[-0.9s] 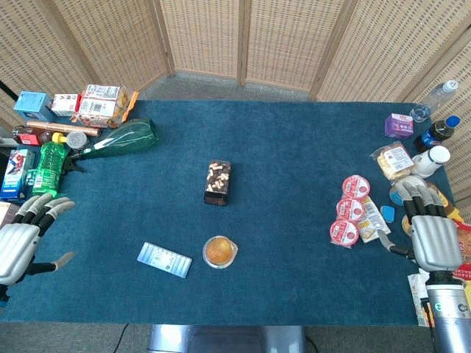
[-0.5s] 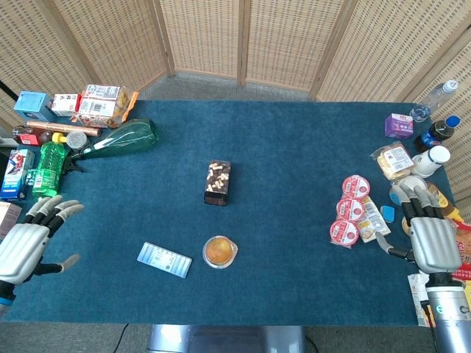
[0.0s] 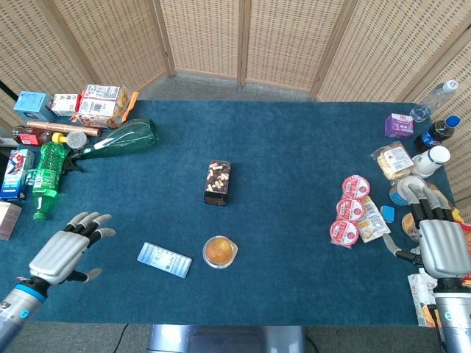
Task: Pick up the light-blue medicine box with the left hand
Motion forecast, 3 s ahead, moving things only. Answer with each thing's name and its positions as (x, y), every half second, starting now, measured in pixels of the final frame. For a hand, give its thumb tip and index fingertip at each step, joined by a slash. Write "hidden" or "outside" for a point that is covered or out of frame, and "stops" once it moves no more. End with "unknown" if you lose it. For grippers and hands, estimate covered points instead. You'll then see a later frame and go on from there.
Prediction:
light-blue medicine box: (164, 260) (164, 260) (164, 260) (164, 260) (163, 258) (149, 233) (126, 201)
left robot hand: (101, 271)/(114, 232) (124, 271)/(138, 237) (144, 271)/(159, 240) (156, 272)/(169, 246) (159, 270)/(170, 247) (145, 245)/(155, 220) (125, 215)/(130, 184)
right robot hand: (385, 235)/(402, 185) (391, 236)/(411, 186) (399, 237)/(420, 188) (406, 237)/(429, 189) (410, 238)/(435, 189) (402, 236)/(426, 188) (397, 235)/(419, 187)

